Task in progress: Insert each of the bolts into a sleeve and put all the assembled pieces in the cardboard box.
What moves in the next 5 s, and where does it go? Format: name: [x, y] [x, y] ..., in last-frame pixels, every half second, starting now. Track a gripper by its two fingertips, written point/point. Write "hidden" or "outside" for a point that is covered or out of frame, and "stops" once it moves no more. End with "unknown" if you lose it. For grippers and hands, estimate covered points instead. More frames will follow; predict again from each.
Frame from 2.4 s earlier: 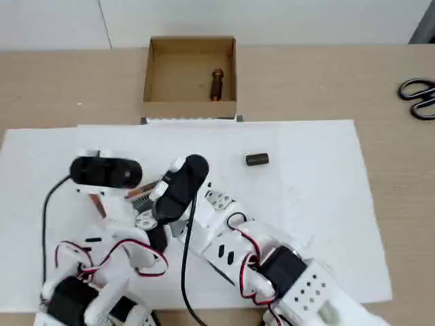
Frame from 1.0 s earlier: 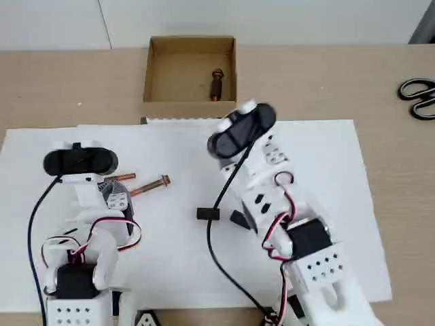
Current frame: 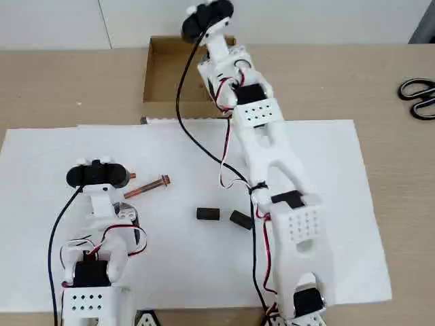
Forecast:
left gripper: [113, 198]/[121, 198] [113, 198]/[121, 198] [113, 198]/[121, 198] [113, 198]/[121, 198] [104, 199]/[112, 198] [68, 202]/[76, 199] [65, 202]/[74, 200] [66, 202]/[74, 199] [68, 201]/[76, 198] stops
right gripper: [201, 67]/[213, 60] [202, 78]/[215, 67] [203, 89]/[217, 73] [206, 108]/[219, 88] [217, 160]/[222, 136] [226, 204]/[225, 177] [216, 213]/[214, 188] [211, 218]/[209, 195] [209, 220]/[208, 199] [207, 220]/[207, 203] [207, 212]/[206, 200]

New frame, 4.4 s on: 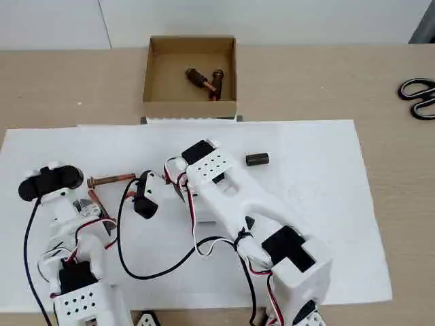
black sleeve: hidden hidden hidden hidden [316, 164] [323, 197] [331, 221] [336, 230] [336, 230] hidden hidden
left gripper: [69, 200]/[77, 198] [69, 200]/[77, 198] [66, 191]/[76, 188] [63, 178]/[75, 176] [61, 162]/[76, 160] [90, 144]/[108, 153] [131, 156]/[144, 176] [140, 171]/[149, 189] [147, 173]/[154, 187] [149, 168]/[154, 178] [151, 162]/[154, 169]
right gripper: [207, 221]/[207, 203] [207, 213]/[206, 201] [238, 196]/[238, 184] [278, 177]/[278, 165] [311, 168]/[312, 155] [317, 200]/[318, 187] [325, 223]/[327, 210] [330, 231]/[332, 218] [327, 229]/[330, 216] [321, 224]/[324, 211] [315, 219]/[319, 205]

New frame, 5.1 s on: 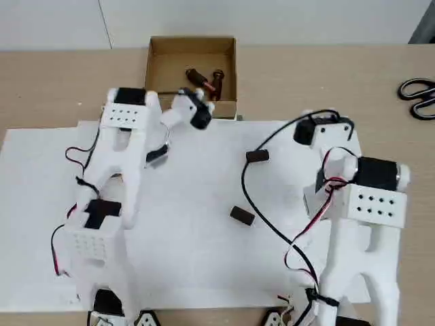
copper bolt: hidden hidden [140, 142] [149, 139] [158, 157] [172, 171] [188, 178] [196, 185] [198, 192] [200, 204] [202, 212]
left gripper: [151, 161]/[154, 167] [142, 152]/[147, 155] [136, 141]/[144, 143] [144, 133]/[155, 132] [149, 151]/[161, 146] [160, 164]/[173, 157] [178, 170]/[190, 165] [186, 176]/[199, 171] [188, 184]/[200, 180] [191, 199]/[201, 197] [185, 200]/[200, 208]
right gripper: [314, 218]/[317, 204] [302, 210]/[312, 202] [285, 206]/[300, 201] [252, 215]/[264, 206] [229, 216]/[241, 207] [213, 216]/[225, 208] [211, 216]/[222, 207] [209, 218]/[220, 209] [205, 220]/[217, 211] stops

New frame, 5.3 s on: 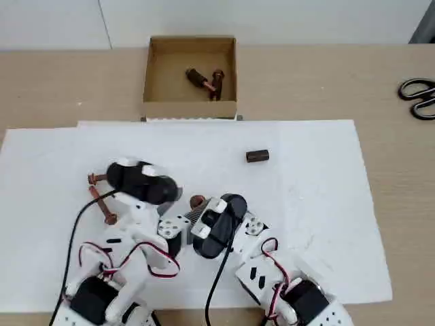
copper bolt: [201, 80] [201, 80] [201, 80] [201, 80] [201, 80] [201, 80] [201, 80] hidden [189, 85] stops
black sleeve: [197, 78] [197, 78] [197, 78] [197, 78] [197, 78] [197, 78] [197, 78] hidden [186, 81] stops
copper bolt: [203, 213] [224, 204] [245, 195] [258, 185] hidden [219, 71] hidden [196, 69] stops
left gripper: [175, 190]/[199, 209] [151, 188]/[168, 198] [126, 186]/[136, 188] [124, 189]/[133, 189] [133, 192]/[141, 193] [140, 195]/[149, 197] [137, 193]/[145, 194] [137, 193]/[145, 194] [137, 193]/[145, 194] [128, 191]/[137, 192] [118, 189]/[126, 189]
right gripper: [203, 221]/[215, 213] [222, 212]/[234, 203] [242, 202]/[254, 194] [252, 186]/[264, 178] [231, 128]/[244, 122] [209, 78]/[221, 72] [194, 78]/[208, 68] [188, 74]/[216, 51] [196, 89]/[222, 68] [215, 121]/[233, 99] [236, 156]/[247, 133]

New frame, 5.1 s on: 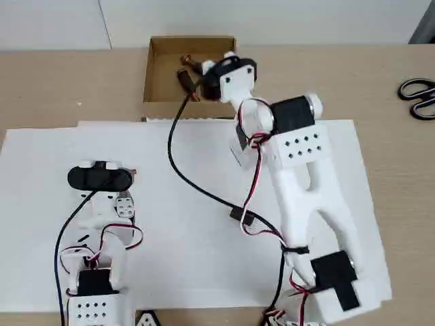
left gripper: [116, 188]/[124, 188] [114, 188]/[122, 188] [112, 188]/[120, 188] [110, 188]/[118, 187] [110, 188]/[118, 187] [110, 188]/[118, 187] [110, 188]/[118, 187] [114, 188]/[122, 188] [112, 186]/[120, 186] [97, 152]/[107, 151] [98, 136]/[107, 141]
right gripper: [240, 163]/[249, 139] [237, 186]/[247, 163] [234, 209]/[244, 187] [232, 222]/[242, 201] [233, 223]/[242, 202] [237, 225]/[244, 206] [238, 223]/[244, 209] [244, 206]/[250, 194] [276, 193]/[283, 179] [303, 193]/[311, 179] [309, 203]/[316, 189]

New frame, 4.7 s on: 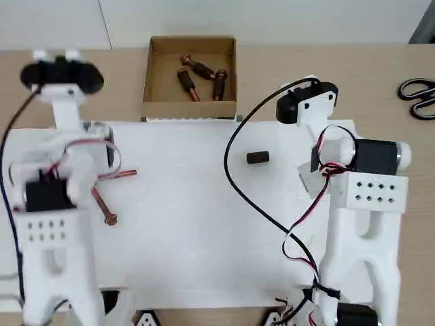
copper bolt: [112, 176] [112, 176] [112, 176] [112, 176] [112, 176] [112, 173] [110, 174] [108, 176] [104, 127] [142, 103] [142, 116]
left gripper: [88, 130]/[100, 129] [104, 139]/[112, 148] [103, 170]/[112, 159] [104, 182]/[111, 163] [103, 184]/[110, 167] [102, 183]/[110, 168] [103, 181]/[109, 171] [102, 181]/[108, 173] [98, 131]/[104, 123] [137, 106]/[146, 100] [137, 117]/[148, 113]
right gripper: [309, 194]/[317, 181] [309, 208]/[316, 195] [308, 224]/[316, 211] [308, 228]/[315, 214] [308, 228]/[315, 214] [308, 228]/[315, 214] [308, 228]/[315, 214] [308, 228]/[315, 214] [310, 222]/[318, 209] [307, 206]/[319, 196] [287, 207]/[300, 199]

